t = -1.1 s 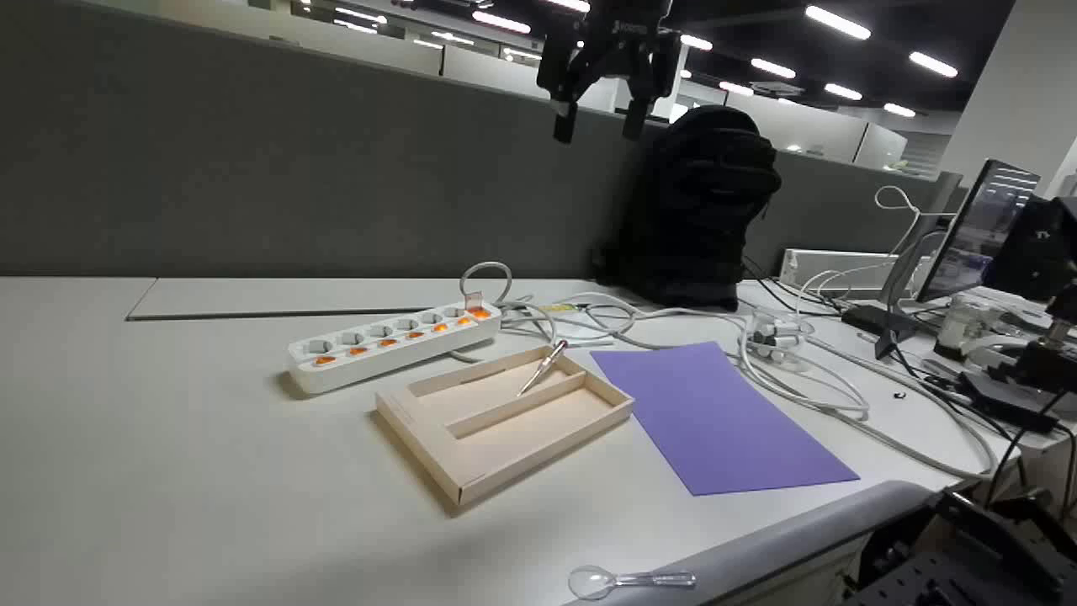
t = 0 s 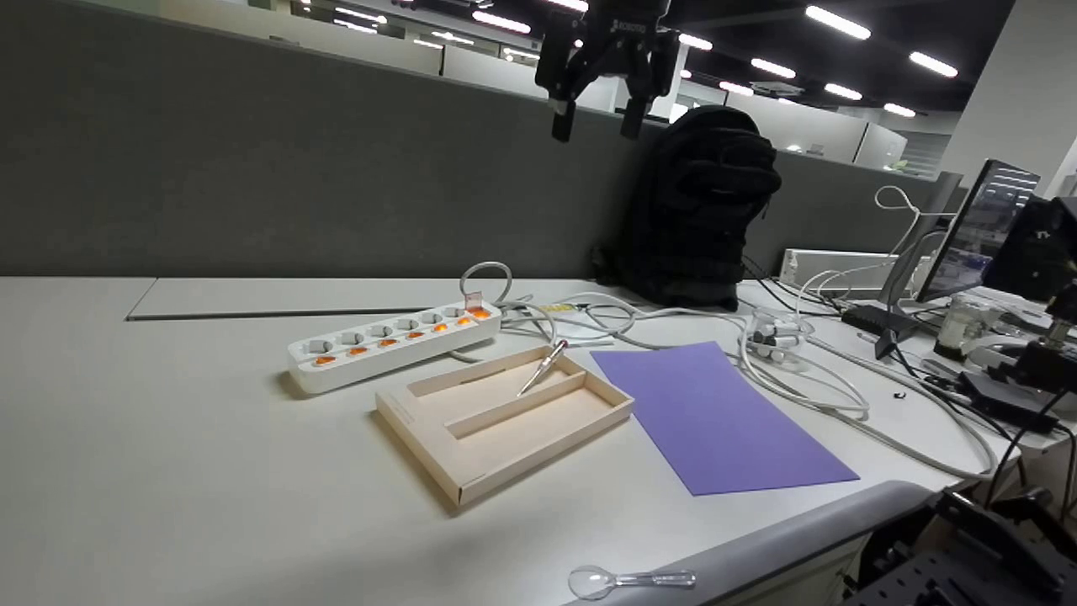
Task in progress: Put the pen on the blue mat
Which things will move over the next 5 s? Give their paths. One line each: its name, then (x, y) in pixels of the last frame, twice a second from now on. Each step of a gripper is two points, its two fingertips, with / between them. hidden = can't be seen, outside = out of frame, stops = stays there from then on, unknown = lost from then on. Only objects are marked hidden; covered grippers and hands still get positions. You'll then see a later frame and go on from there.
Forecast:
gripper: (625, 134)/(563, 137) (623, 164)/(564, 167) (595, 199)/(539, 203) (590, 228)/(534, 233) (614, 267)/(556, 273) (615, 299)/(557, 300) (595, 317)/(538, 315) (599, 332)/(543, 330) (606, 337)/(550, 336) (598, 343)/(543, 342) (592, 352)/(555, 351)

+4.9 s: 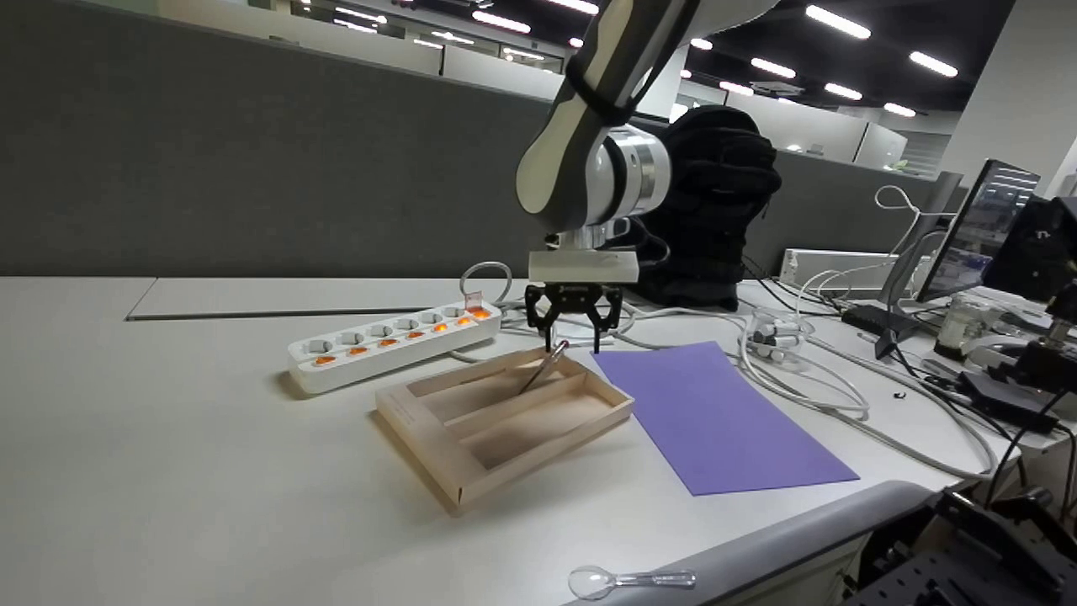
silver pen: (545, 367) (559, 363) (560, 344) (583, 289) (621, 309) (630, 318) (628, 323) (641, 352) (670, 387) (681, 393) (680, 395)
gripper: (594, 350)/(550, 349) (579, 351)/(563, 351) (566, 325)/(556, 324) (600, 271)/(590, 268) (652, 285)/(642, 282) (655, 312)/(646, 308) (655, 312)/(646, 307) (670, 341)/(660, 336) (702, 371)/(692, 367) (710, 381)/(701, 377) (707, 382)/(693, 376)

